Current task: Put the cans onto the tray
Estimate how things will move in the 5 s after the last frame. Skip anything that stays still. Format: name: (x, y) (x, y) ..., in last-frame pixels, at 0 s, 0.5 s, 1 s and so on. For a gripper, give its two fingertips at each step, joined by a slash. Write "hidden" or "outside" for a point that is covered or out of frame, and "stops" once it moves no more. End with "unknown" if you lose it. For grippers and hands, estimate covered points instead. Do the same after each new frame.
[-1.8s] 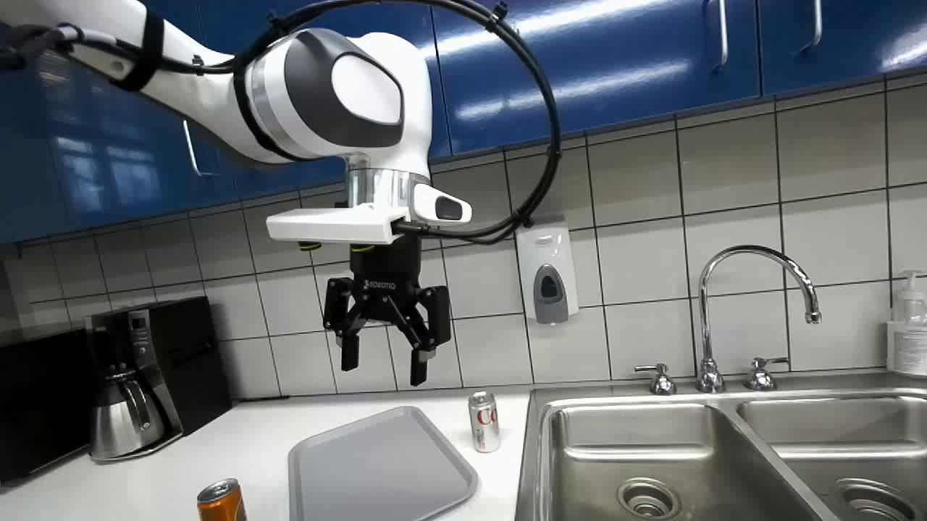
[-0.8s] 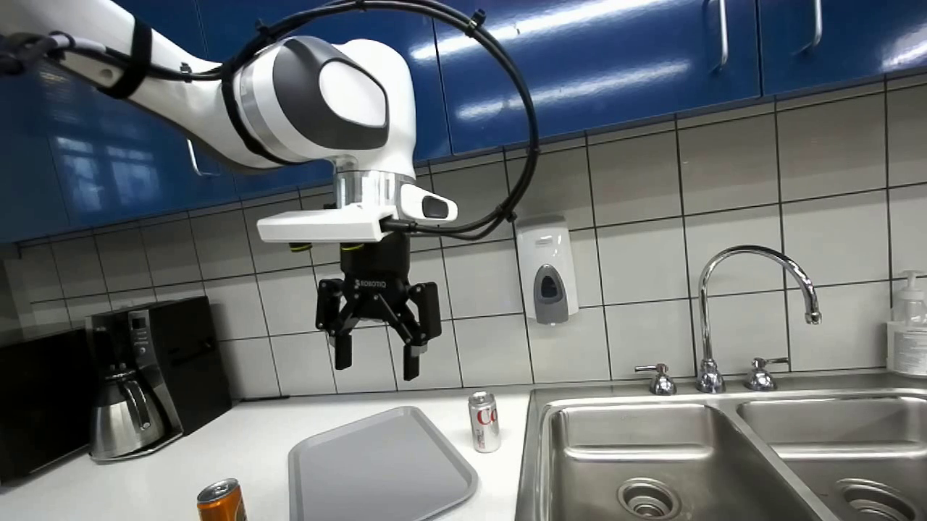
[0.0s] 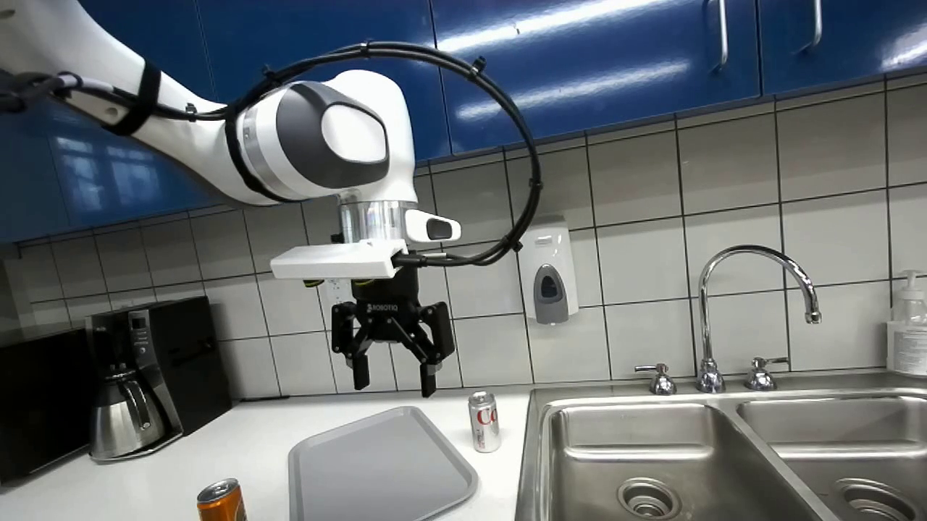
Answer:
gripper: (430, 394)/(366, 390) (446, 412)/(383, 408) (463, 427)/(403, 424) (481, 435)/(423, 433) (498, 440)/(442, 439) (499, 440)/(444, 439) (494, 437)/(443, 438) (489, 435)/(440, 436) (492, 436)/(445, 436) (498, 436)/(454, 435) (499, 431)/(456, 430)

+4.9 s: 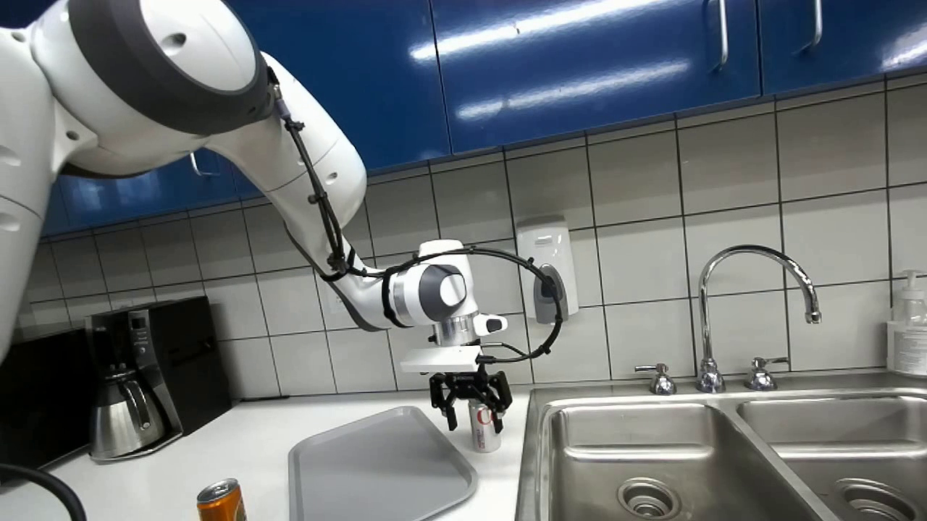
silver Diet Coke can: (484, 421) (484, 421) (484, 421) (484, 421) (484, 421) (483, 421) (482, 421) (482, 420) (479, 398) (460, 401) (439, 408)
gripper: (499, 431)/(456, 431) (503, 427)/(460, 427) (504, 424)/(464, 424) (506, 422)/(466, 423) (507, 420)/(469, 420) (506, 421)/(469, 422) (501, 423)/(474, 424) (501, 421)/(475, 421) (498, 398)/(472, 399) (485, 399)/(458, 400) (458, 407)/(429, 408)

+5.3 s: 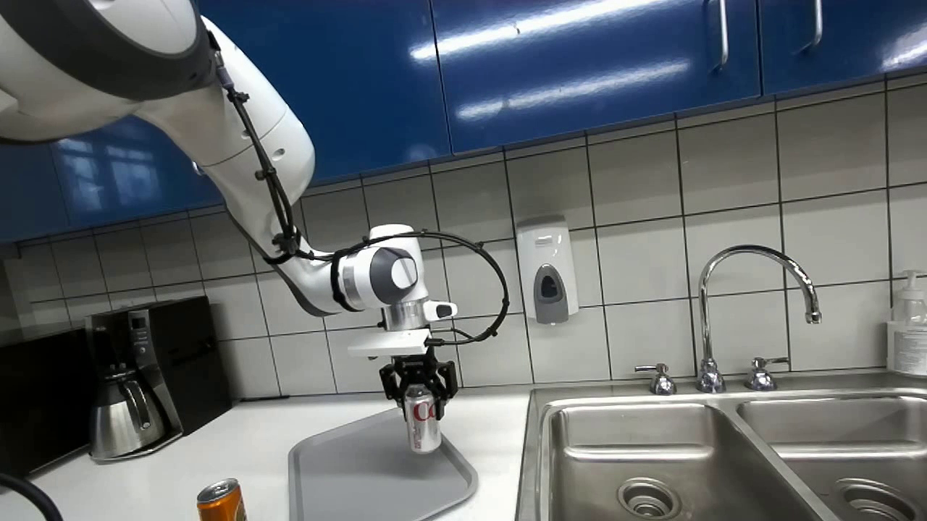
silver Diet Coke can: (422, 420) (409, 437) (407, 454) (406, 466) (406, 471) stops
gripper: (442, 420)/(412, 421) (429, 436)/(397, 438) (427, 452)/(395, 456) (425, 464)/(393, 467) (432, 456)/(384, 462) (430, 431)/(383, 438) (426, 418)/(379, 425) (426, 419)/(378, 426) (402, 403)/(357, 414) (369, 393)/(328, 404) (352, 394)/(311, 404)

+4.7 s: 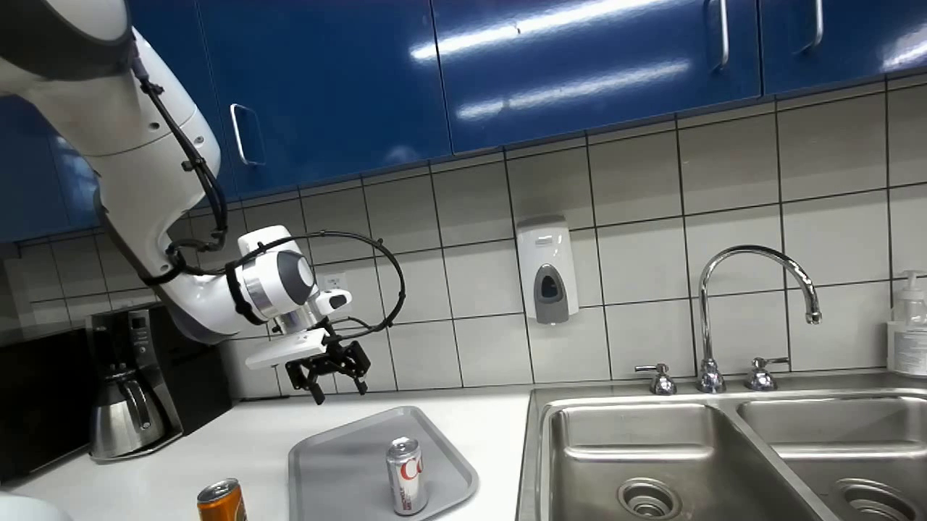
gripper: (363, 391)/(323, 402) (341, 397)/(300, 407) (326, 401)/(283, 411) (304, 413)/(258, 425) (285, 429)/(234, 443) (268, 444)/(212, 462) (254, 459)/(194, 480) (252, 477)/(189, 500) (250, 487)/(186, 511) (250, 493)/(184, 518) (249, 497)/outside

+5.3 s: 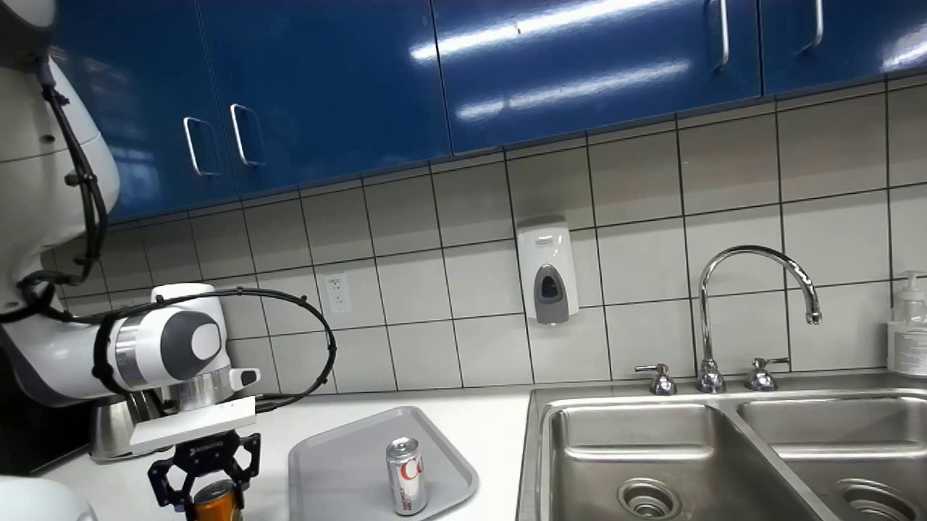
orange soda can: (219, 512) (221, 511) (227, 496) (247, 477) (269, 460) (295, 455) (307, 463) stops
gripper: (240, 505)/outside (241, 505)/outside (246, 486)/(204, 501) (257, 465)/(218, 480) (285, 447)/(248, 462) (310, 442)/(275, 456) (321, 448)/(287, 462) (328, 452)/(292, 465) (336, 438)/(287, 456) (338, 426)/(290, 444) (346, 404)/(300, 421)

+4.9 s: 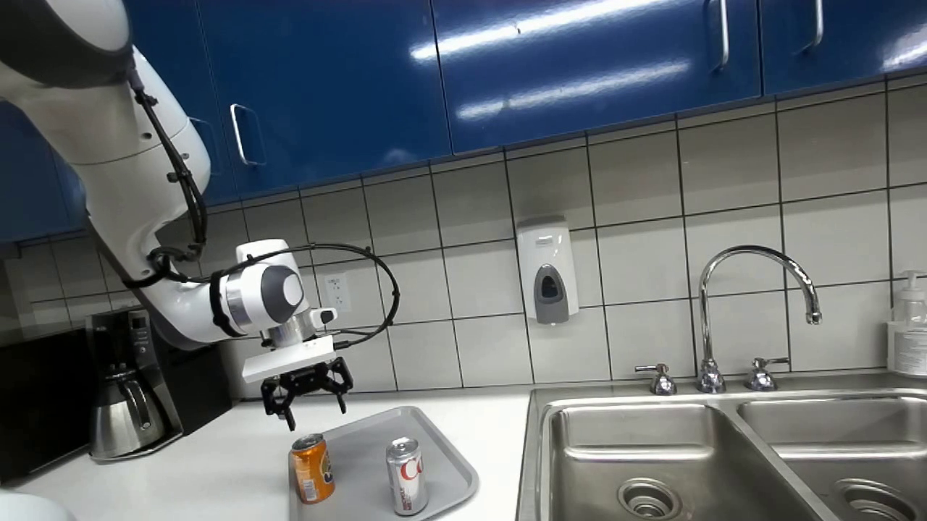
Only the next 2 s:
gripper: (342, 411)/(296, 428) (355, 387)/(310, 404) (362, 374)/(317, 391) (358, 366)/(312, 384) (353, 356)/(306, 376)

